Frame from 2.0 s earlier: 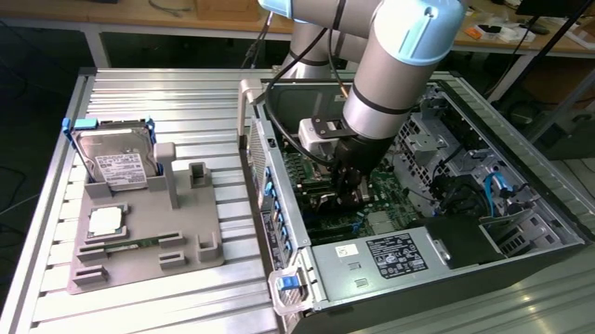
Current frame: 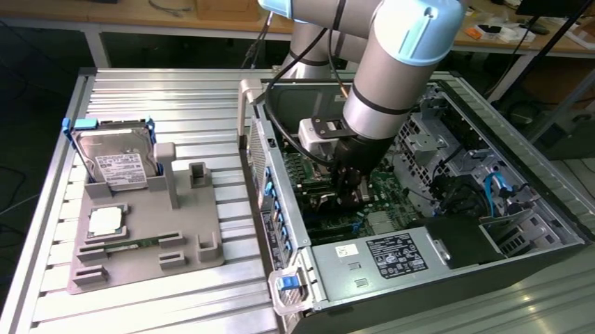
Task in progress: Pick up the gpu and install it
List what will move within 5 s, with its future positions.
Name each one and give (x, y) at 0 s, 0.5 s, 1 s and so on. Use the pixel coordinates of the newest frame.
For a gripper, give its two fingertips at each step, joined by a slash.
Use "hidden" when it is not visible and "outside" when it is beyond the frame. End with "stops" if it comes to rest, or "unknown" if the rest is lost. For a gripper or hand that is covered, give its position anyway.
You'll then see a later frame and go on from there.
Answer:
gripper: (331, 196)/(334, 204) (330, 194)/(335, 206) (331, 192)/(336, 204) (333, 189)/(338, 201) (334, 186)/(339, 199) (336, 185)/(340, 195) (338, 188)/(338, 190) (338, 189)/(338, 189) (338, 189)/(338, 189) (337, 189)/(337, 189) (328, 190)/(328, 190)

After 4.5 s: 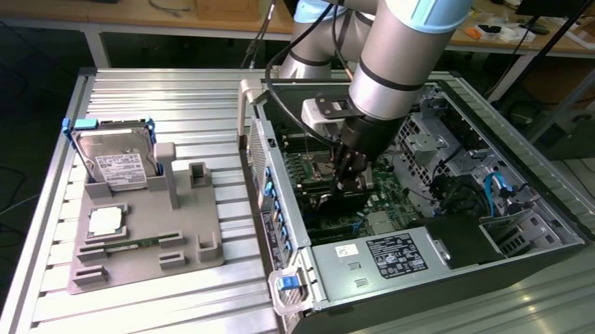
gripper: (337, 189)/(337, 189) (328, 190)/(328, 190) (320, 191)/(320, 191) (316, 191)/(316, 192) (305, 192)/(305, 192) (303, 191)/(303, 192) (302, 190)/(302, 190) (301, 189)/(301, 189) (303, 184)/(303, 185) stops

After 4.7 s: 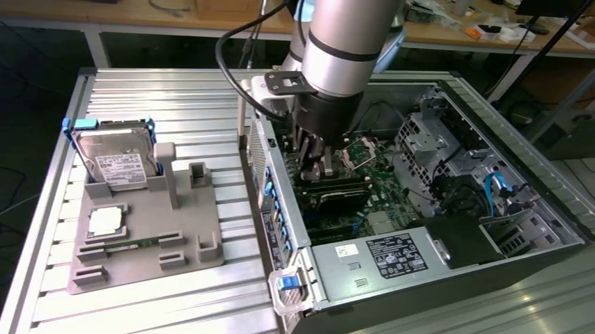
gripper: (302, 181)/(302, 182) (299, 180)/(299, 181) (298, 179)/(298, 179) (296, 177)/(296, 177) (296, 179)/(296, 180) (296, 181)/(296, 182) (295, 182)/(295, 182) (295, 182)/(295, 182) (294, 181)/(294, 181) (293, 180)/(293, 180) (287, 184)/(287, 184)

